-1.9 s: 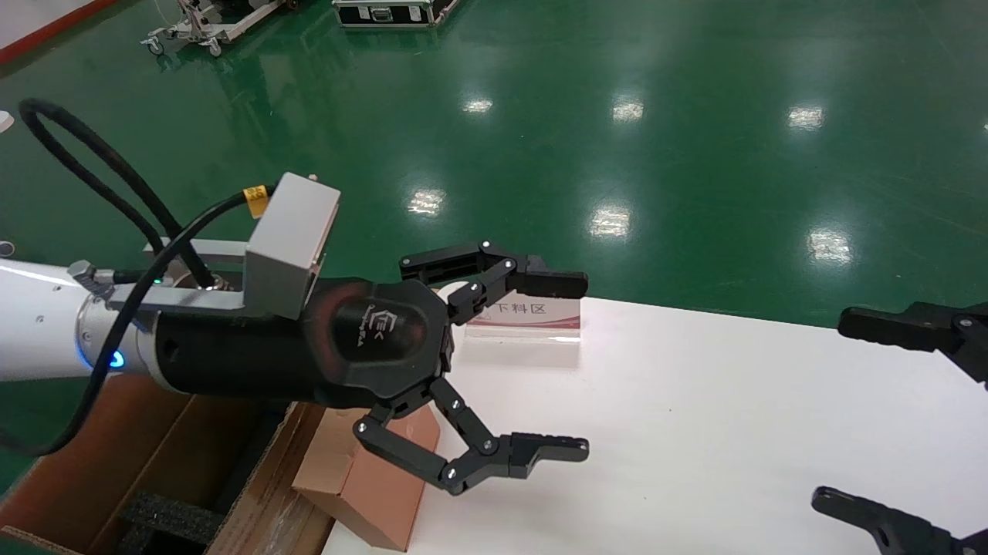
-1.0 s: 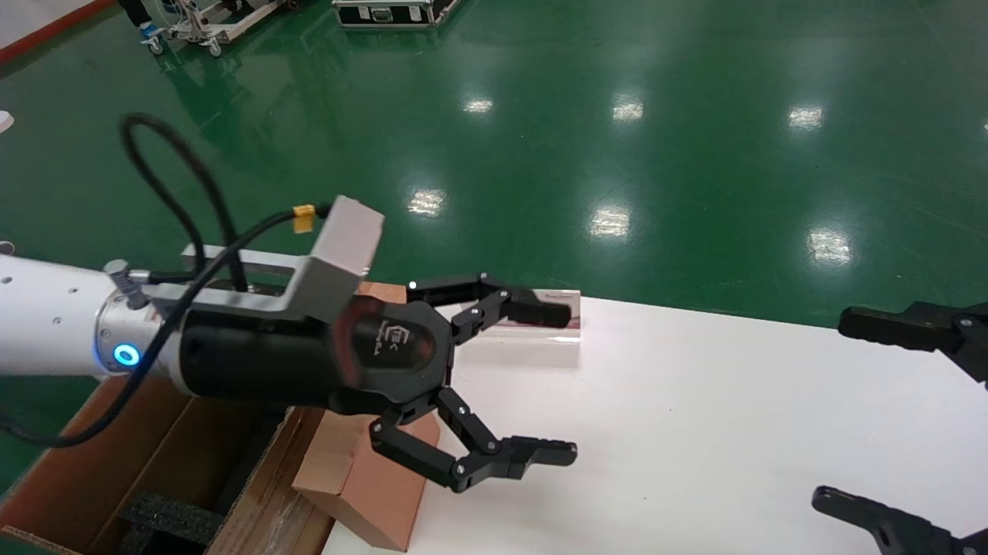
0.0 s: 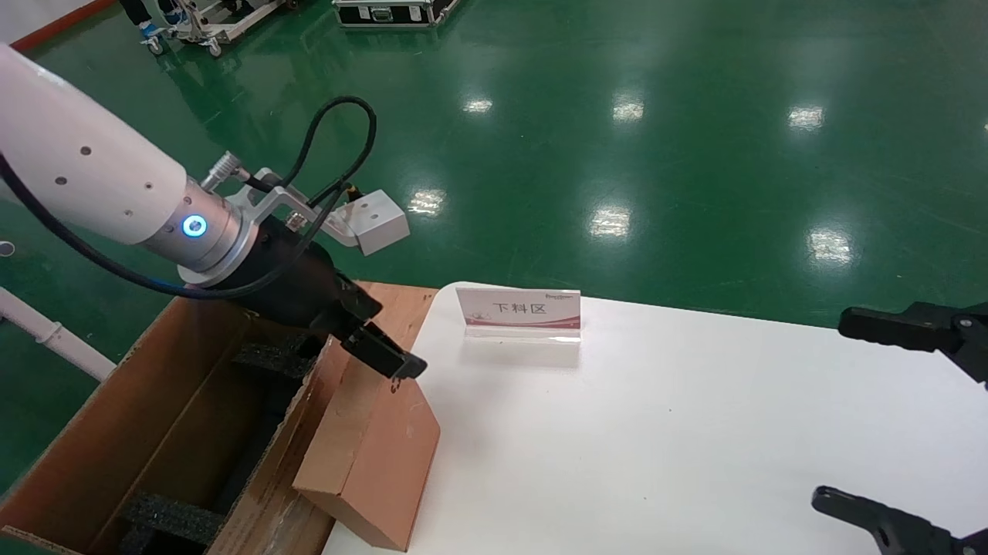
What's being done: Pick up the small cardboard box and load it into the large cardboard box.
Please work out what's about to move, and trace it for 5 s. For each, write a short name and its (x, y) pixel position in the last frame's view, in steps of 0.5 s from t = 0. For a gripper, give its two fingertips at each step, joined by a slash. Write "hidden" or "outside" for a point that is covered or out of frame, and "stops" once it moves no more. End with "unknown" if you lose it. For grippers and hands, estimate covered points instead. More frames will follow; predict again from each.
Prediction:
small cardboard box: (367, 449) (367, 449) (367, 449) (367, 449) (366, 447) (363, 447) (360, 452) (365, 291) (248, 214) (123, 356) (127, 376)
robot's left gripper: (438, 368)/(409, 314) (411, 388)/(377, 338) (393, 421)/(358, 372) (387, 440)/(353, 390) (388, 440)/(354, 391) (386, 438)/(357, 396) (385, 412)/(369, 389) (380, 251)/(371, 242) (255, 194)/(247, 185) (157, 307)/(149, 299) (148, 343)/(140, 336)
robot's right gripper: outside outside outside outside outside outside (965, 549)/(975, 457) (959, 510)/(962, 485) (959, 502)/(960, 492) (959, 504)/(960, 491) (960, 528)/(967, 471)

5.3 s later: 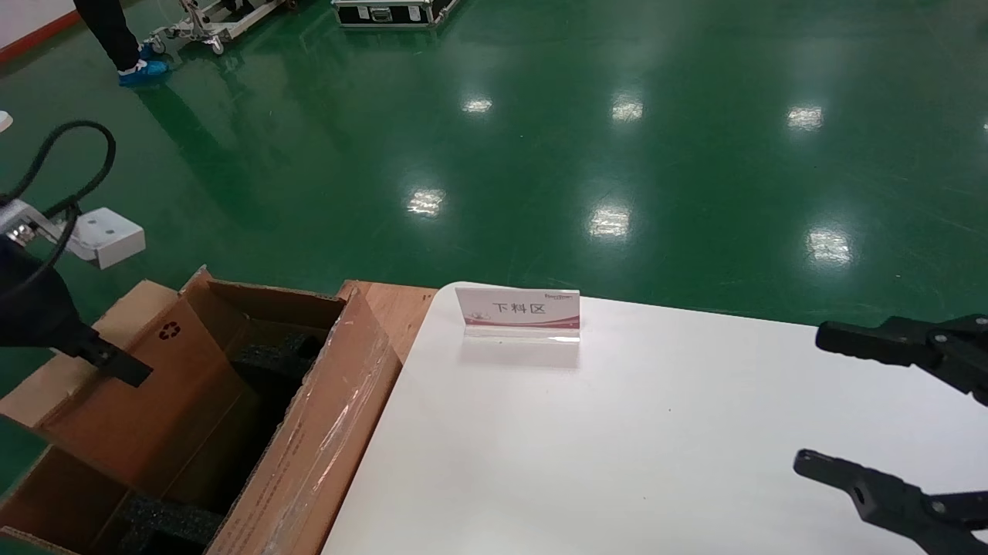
small cardboard box: (130, 388) (135, 395) (144, 388) (148, 392) (147, 415) (154, 422) (191, 438) (223, 456) (230, 467) stops
robot's left gripper: (157, 351)/(149, 345) (159, 366)/(151, 360) (163, 354)/(155, 349) (167, 359)/(159, 354) (167, 381)/(159, 376) (173, 389)/(166, 385) (175, 391)/(161, 383) (198, 380)/(168, 361) (286, 292)/(249, 254) (340, 247)/(302, 200) (428, 307)/(400, 255)
robot's right gripper: outside/(980, 451) outside outside stops

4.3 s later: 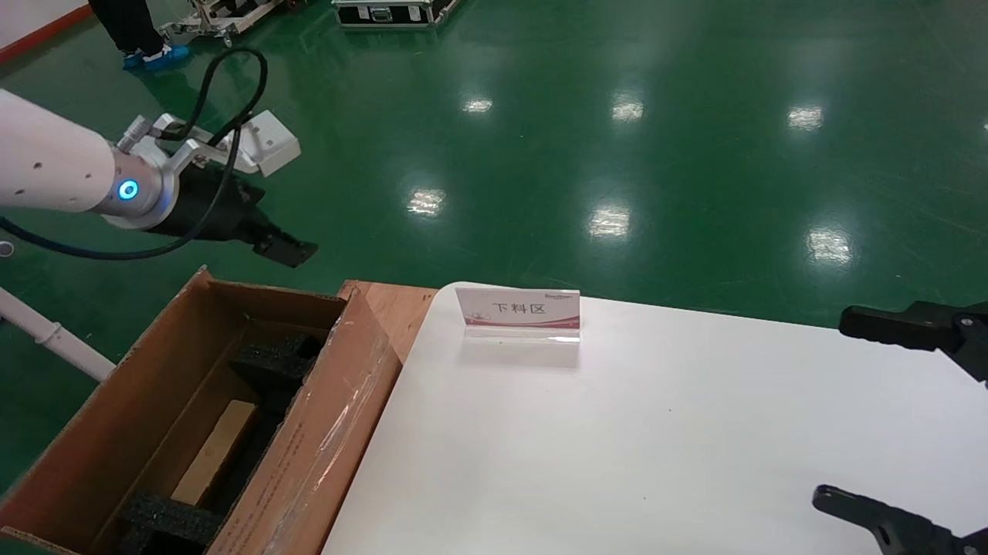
robot's left gripper: (321, 249)/(282, 203) (387, 277)/(355, 228) (486, 351)/(463, 292) (569, 414)/(555, 333) (601, 447)/(597, 325) (580, 446)/(581, 302) stops

